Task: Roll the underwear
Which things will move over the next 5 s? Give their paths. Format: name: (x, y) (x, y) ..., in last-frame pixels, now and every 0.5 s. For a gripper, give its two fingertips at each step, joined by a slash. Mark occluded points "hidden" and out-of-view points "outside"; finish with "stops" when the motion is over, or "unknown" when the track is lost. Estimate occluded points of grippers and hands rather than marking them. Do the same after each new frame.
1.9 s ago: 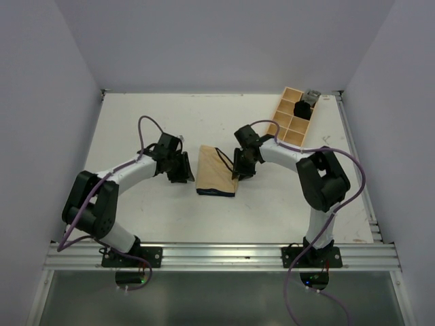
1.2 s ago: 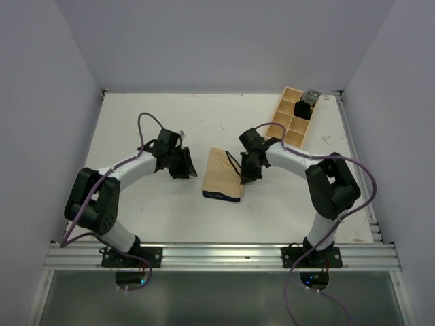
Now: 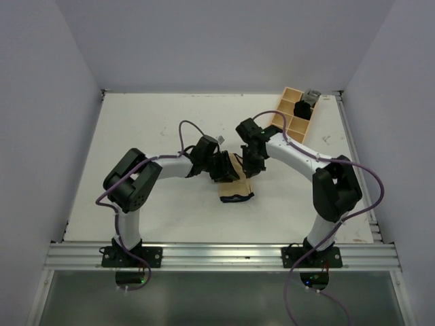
beige underwear with dark trim: (236, 179) (233, 178) (232, 177) (232, 176) (231, 173) (231, 175) (229, 175) (226, 174) (224, 173) stops
robot's left gripper: (232, 180)/(238, 177) (232, 179)/(238, 177) (219, 168)/(226, 166) (219, 168)/(226, 165) (220, 167)/(227, 165) (220, 167)/(227, 165) (214, 168)/(222, 166) (206, 183)/(213, 180) (208, 192)/(214, 190) (209, 197)/(215, 195) (210, 197)/(216, 195)
robot's right gripper: (248, 176)/(248, 176) (241, 175)/(241, 175) (242, 175)/(243, 175) (240, 168)/(240, 168) (232, 174)/(232, 174) (230, 179)/(230, 179) (229, 179)/(229, 179) (227, 174)/(227, 174) (225, 175)/(225, 175) (222, 174)/(222, 174) (217, 171)/(217, 171)

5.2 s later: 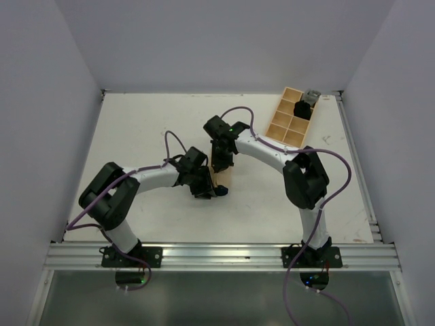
robot's left gripper: (210, 197)/(216, 195) (210, 197)/(216, 195) (204, 204)/(211, 202) (197, 201)/(204, 199) (197, 189)/(205, 186) (197, 190)/(205, 187) (199, 184)/(207, 182) (198, 184)/(205, 182) (193, 188)/(199, 187) (198, 178)/(205, 176) (203, 185)/(210, 183)
robot's right gripper: (217, 171)/(217, 171) (214, 171)/(214, 171) (213, 171)/(213, 171) (211, 170)/(211, 170) (210, 171)/(211, 171) (208, 169)/(210, 169) stops

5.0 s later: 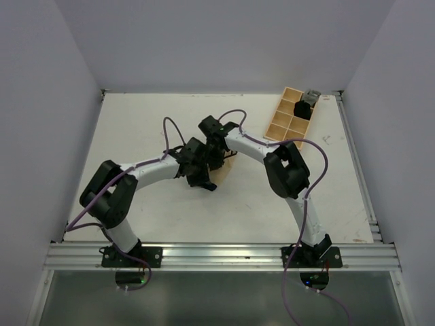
beige underwear with dark trim: (220, 167) (222, 167) (224, 166) (225, 165) (225, 164) (223, 165) (219, 170) (220, 170) (220, 170) (215, 176) (212, 179)
robot's left gripper: (203, 185)/(210, 183) (204, 183)/(210, 181) (202, 185)/(207, 183) (201, 185)/(207, 184) (201, 185)/(207, 184) (195, 184)/(201, 183) (205, 182)/(211, 181) (205, 186)/(210, 184) (205, 186)/(210, 184) (198, 191)/(206, 189) (182, 167)/(189, 163)
robot's right gripper: (205, 167)/(211, 169) (207, 165)/(213, 167) (214, 152)/(220, 155) (223, 163)/(223, 163) (230, 162)/(230, 162) (229, 164)/(229, 164) (224, 170)/(224, 170) (228, 166)/(228, 166) (235, 162)/(235, 162) (239, 162)/(239, 162) (222, 169)/(226, 168)

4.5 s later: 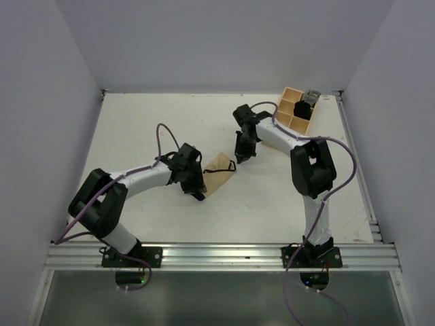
beige underwear with dark trim: (215, 176) (212, 179) (212, 178) (213, 177) (213, 177) (213, 177) (219, 179) (217, 187) (214, 189) stops
robot's left gripper: (198, 191)/(206, 189) (182, 167)/(189, 163) (147, 178)/(153, 172) (147, 183)/(153, 177) (147, 184)/(153, 178) (147, 186)/(153, 180) (158, 193)/(163, 188) (173, 190)/(178, 186) (177, 200)/(185, 194) (178, 204)/(187, 196) (177, 197)/(186, 190)
robot's right gripper: (239, 162)/(239, 162) (222, 169)/(226, 168) (198, 191)/(204, 187) (196, 194)/(202, 188) (196, 198)/(201, 192) (198, 196)/(199, 195) (204, 194)/(205, 194) (201, 201)/(202, 201) (198, 201)/(199, 201) (198, 202)/(199, 202) (199, 205)/(200, 205)

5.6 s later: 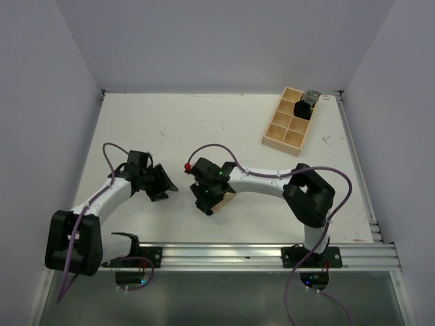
beige underwear with dark trim: (218, 192) (220, 191) (221, 190) (222, 191) (222, 195) (217, 199) (215, 199) (212, 200) stops
robot's left gripper: (168, 196)/(177, 189) (158, 194)/(167, 187) (148, 192)/(156, 185) (148, 192)/(156, 186) (166, 201)/(172, 194) (176, 200)/(182, 195) (182, 202)/(188, 197) (176, 204)/(182, 199) (177, 205)/(184, 199) (180, 201)/(187, 195) (180, 197)/(187, 192)
robot's right gripper: (204, 210)/(209, 206) (199, 205)/(206, 200) (197, 210)/(205, 204) (203, 206)/(204, 205) (203, 206)/(203, 206) (198, 209)/(198, 209) (193, 204)/(193, 204) (192, 206)/(192, 206) (192, 206)/(192, 206) (192, 207)/(192, 207) (194, 210)/(195, 210)

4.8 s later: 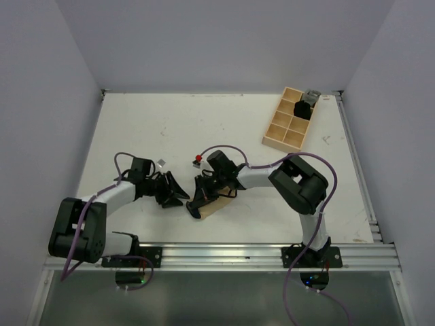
beige underwear with dark trim: (211, 200) (217, 205) (222, 202) (222, 197) (224, 195) (224, 195) (224, 195) (224, 194) (225, 194) stops
robot's left gripper: (182, 203)/(189, 197) (186, 187)/(193, 189) (194, 189)/(196, 195) (202, 192)/(202, 198) (202, 193)/(202, 198) (198, 190)/(197, 196) (202, 192)/(201, 198) (204, 193)/(203, 198) (205, 195)/(205, 195) (207, 194)/(207, 194) (209, 191)/(209, 191)
robot's right gripper: (192, 208)/(193, 208) (200, 217)/(200, 217) (207, 212)/(207, 212) (205, 205)/(205, 205) (206, 200)/(206, 200) (206, 200)/(206, 200) (206, 200)/(206, 200) (205, 199)/(205, 200) (205, 199)/(207, 200) (211, 196)/(215, 197) (209, 201)/(218, 199)

